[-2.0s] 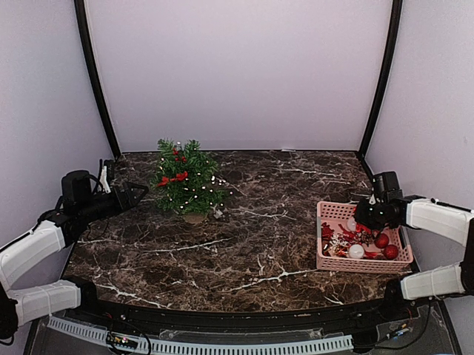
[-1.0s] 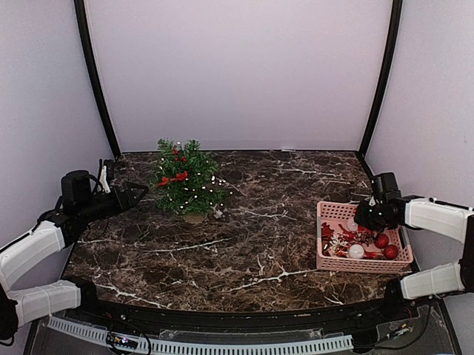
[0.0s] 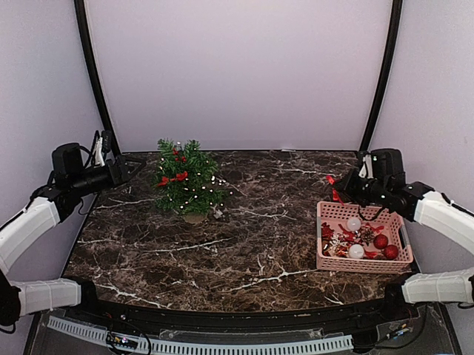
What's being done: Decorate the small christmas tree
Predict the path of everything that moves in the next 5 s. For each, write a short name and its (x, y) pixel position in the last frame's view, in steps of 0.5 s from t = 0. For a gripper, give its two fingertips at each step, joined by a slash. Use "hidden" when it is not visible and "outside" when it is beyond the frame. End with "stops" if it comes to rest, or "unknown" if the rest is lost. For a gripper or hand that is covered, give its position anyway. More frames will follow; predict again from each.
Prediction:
red ribbon bow: (334, 189) (242, 167) (220, 164) (211, 164) (208, 168) (209, 172) (211, 175) stops
robot's left gripper: (134, 169)/(145, 162) (146, 168)/(154, 166) (150, 173)/(157, 171) (151, 174)/(159, 172) (155, 176)/(162, 174) (155, 177)/(162, 175) (154, 176)/(162, 174) (140, 171)/(151, 169) (131, 217)/(141, 205) (155, 223)/(163, 212) (171, 216)/(179, 207)
robot's right gripper: (333, 184)/(333, 184) (242, 164)/(242, 164) (212, 158)/(212, 158) (209, 158)/(209, 158) (202, 166)/(202, 166) (200, 171)/(201, 171) (208, 156)/(214, 160) (244, 150)/(255, 156) (256, 173)/(266, 178) (222, 178)/(228, 182) (211, 190)/(216, 194)

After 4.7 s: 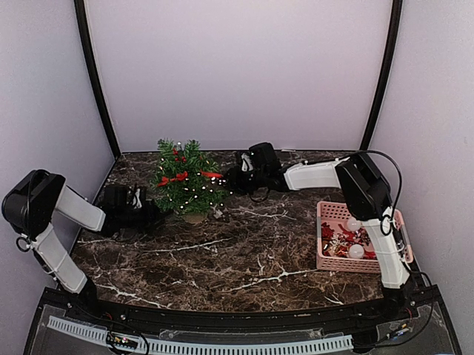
small christmas tree: (190, 180) (191, 180) (194, 181) (198, 184) (204, 186) (207, 186) stops
red ribbon bow: (212, 175) (211, 177) (208, 180) (206, 185) (210, 189) (214, 191) stops
robot's left gripper: (164, 220)/(172, 210) (172, 215)/(180, 206) (176, 212)/(183, 203) (181, 211)/(188, 204) (188, 212)/(195, 205) (191, 212)/(198, 206) (171, 211)/(180, 203) (132, 187)/(144, 178) (117, 147)/(133, 142) (119, 158)/(136, 155) (119, 158)/(136, 155)
robot's right gripper: (218, 184)/(224, 187) (208, 192)/(212, 195) (211, 204)/(215, 207) (212, 211)/(216, 214) (218, 216)/(221, 219) (222, 214)/(227, 219) (241, 216)/(249, 223) (278, 192)/(289, 201) (344, 192)/(354, 199) (340, 231)/(351, 235) (344, 237)/(351, 238)

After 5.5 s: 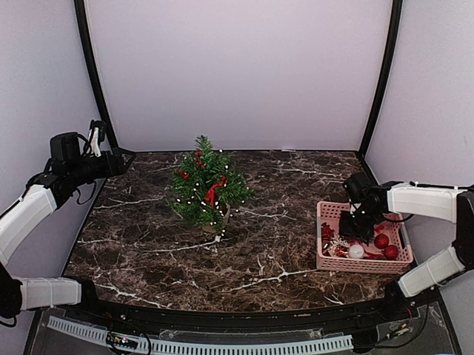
red berry sprig: (342, 251) (342, 251) (342, 251) (342, 251) (341, 251) (341, 251) (341, 251) (348, 241) (353, 232) (349, 232) (343, 233)
robot's right gripper: (347, 234)/(347, 234) (351, 212)/(353, 212) (351, 230)/(358, 231) (351, 234)/(357, 236) (350, 237)/(354, 239) (350, 228)/(362, 232) (340, 239)/(352, 241) (350, 228)/(351, 228) (354, 215)/(355, 215) (347, 211)/(347, 211) (339, 223)/(341, 223)

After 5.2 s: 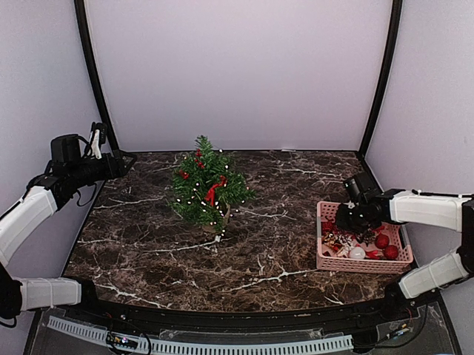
red ribbon bow: (350, 234) (351, 235) (351, 234) (349, 231) (348, 227) (345, 223) (340, 221) (333, 202) (324, 186) stops
red berry sprig: (341, 233) (345, 236) (348, 236) (349, 228) (350, 219) (347, 208) (337, 194) (329, 172) (321, 157) (320, 150) (323, 146)
robot's left gripper: (120, 160)/(136, 157) (120, 160)/(136, 157) (120, 160)/(136, 157) (120, 160)/(136, 157) (120, 161)/(137, 158) (120, 161)/(137, 158) (128, 160)/(142, 159) (180, 159)/(187, 173) (276, 178)/(282, 195) (311, 180)/(315, 197) (322, 181)/(326, 196)
robot's right gripper: (338, 222)/(344, 224) (343, 226)/(357, 232) (348, 231)/(357, 235) (349, 234)/(354, 236) (353, 226)/(353, 226) (340, 198)/(340, 198) (336, 191)/(336, 191) (328, 171)/(328, 171) (317, 152)/(317, 152) (317, 146)/(317, 146) (317, 146)/(317, 146)

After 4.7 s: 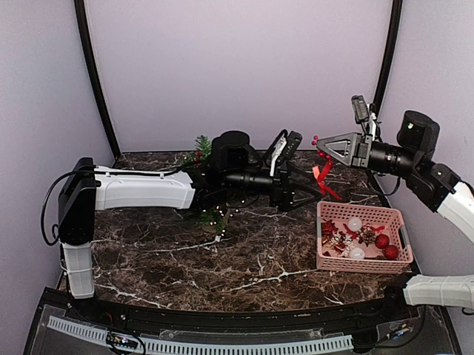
red ribbon bow: (324, 181) (322, 186) (319, 190) (241, 165) (152, 136) (145, 152) (145, 152) (146, 153) (147, 154) (149, 152) (181, 179)
red berry sprig: (321, 147) (325, 146) (330, 144) (295, 160) (246, 182) (231, 178) (227, 179) stops
robot's left gripper: (315, 182)/(320, 198) (327, 188)/(328, 194) (321, 196)/(321, 196) (257, 159)/(258, 159) (153, 139)/(154, 139) (145, 154)/(145, 155) (146, 154)/(146, 154) (146, 156)/(147, 156) (146, 156)/(147, 156) (149, 153)/(149, 153) (182, 181)/(182, 181)
robot's right gripper: (318, 145)/(318, 145) (317, 146)/(317, 146) (327, 141)/(327, 141) (307, 161)/(307, 161) (247, 177)/(247, 177) (231, 169)/(231, 169) (225, 173)/(225, 173) (224, 175)/(226, 176) (235, 164)/(245, 168) (259, 156)/(276, 163) (281, 138)/(300, 143)

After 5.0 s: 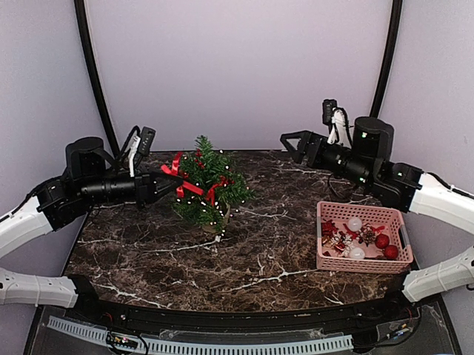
red ribbon bow: (179, 177) (205, 197) (212, 213) (213, 216) (242, 194) (253, 173) (231, 163) (224, 162) stops
robot's left gripper: (182, 181)/(182, 181) (206, 202)/(206, 202) (212, 219)/(212, 219) (212, 221)/(212, 222) (199, 205)/(203, 216) (168, 180)/(179, 182) (164, 171)/(177, 170) (163, 170)/(176, 169) (166, 169)/(178, 168) (169, 171)/(182, 170) (170, 171)/(182, 170)
robot's right gripper: (281, 138)/(300, 143) (254, 183)/(260, 178) (221, 205)/(224, 199) (207, 207)/(207, 206) (244, 183)/(244, 183) (253, 159)/(253, 159) (228, 147)/(228, 147) (224, 148)/(224, 148) (219, 151)/(219, 151) (218, 154)/(218, 154) (218, 155)/(221, 155)

